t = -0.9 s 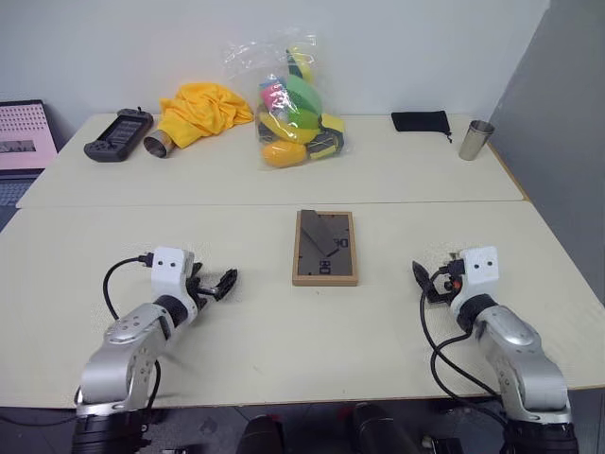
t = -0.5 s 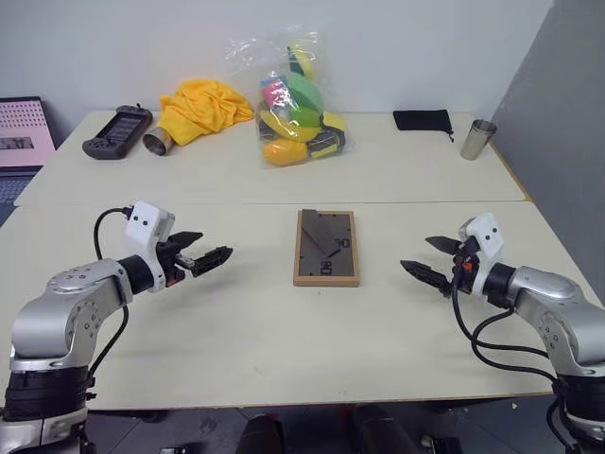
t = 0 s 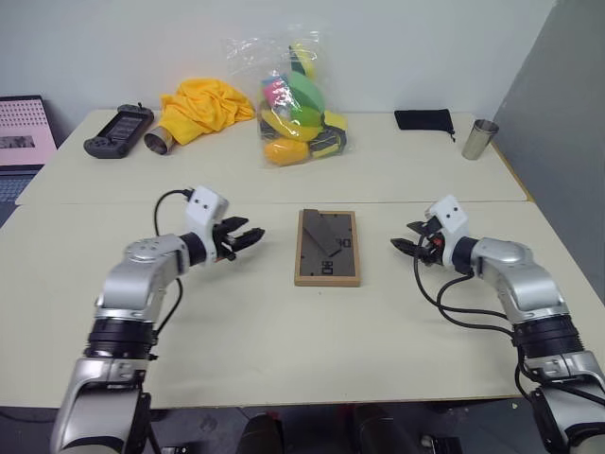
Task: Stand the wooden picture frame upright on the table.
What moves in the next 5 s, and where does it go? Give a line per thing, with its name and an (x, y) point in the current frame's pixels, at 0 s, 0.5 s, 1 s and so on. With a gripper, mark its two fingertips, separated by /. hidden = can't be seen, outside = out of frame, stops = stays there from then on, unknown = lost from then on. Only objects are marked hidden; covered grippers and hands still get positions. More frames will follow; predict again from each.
wooden picture frame: (326, 248) (326, 248) (308, 270) (294, 288) (292, 289) (290, 289) (282, 287) (275, 281) (280, 262) (284, 250) (288, 246)
left gripper: (265, 231)/(249, 219) (285, 239)/(282, 238) (274, 266)/(270, 265) (256, 293)/(252, 291) (238, 294)/(233, 292) (252, 298)/(246, 299) (270, 299)/(259, 303) (280, 304)/(270, 307) (280, 282)/(271, 286) (285, 271)/(277, 276) (288, 264)/(280, 270)
right gripper: (390, 240)/(406, 224) (357, 249)/(361, 247) (342, 271)/(346, 269) (336, 286)/(340, 284) (356, 281)/(360, 279) (339, 286)/(343, 284) (318, 290)/(321, 287) (313, 291)/(316, 286) (323, 282)/(327, 273) (300, 270)/(315, 247) (287, 270)/(313, 236)

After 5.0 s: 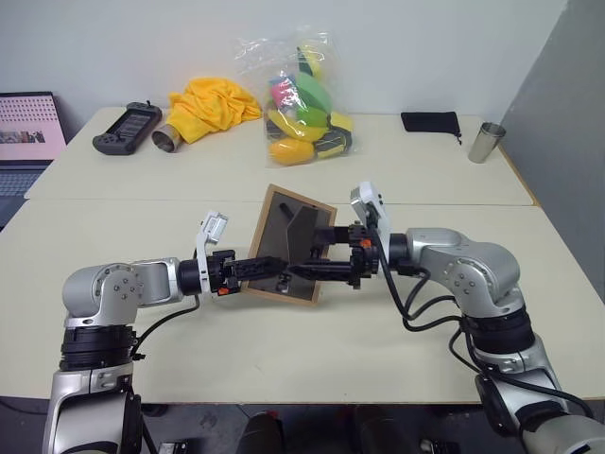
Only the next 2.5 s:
wooden picture frame: (288, 246) (288, 252) (288, 258) (289, 255) (294, 235) (295, 211)
left gripper: (288, 264)/(280, 270) (288, 267)/(279, 273) (287, 270)/(279, 276) (291, 265)/(284, 273) (257, 248)/(251, 254) (244, 250)/(221, 244)
right gripper: (287, 270)/(313, 236) (296, 249)/(312, 248) (305, 228)/(310, 260) (310, 229)/(312, 255) (316, 236)/(318, 232) (310, 236)/(316, 219)

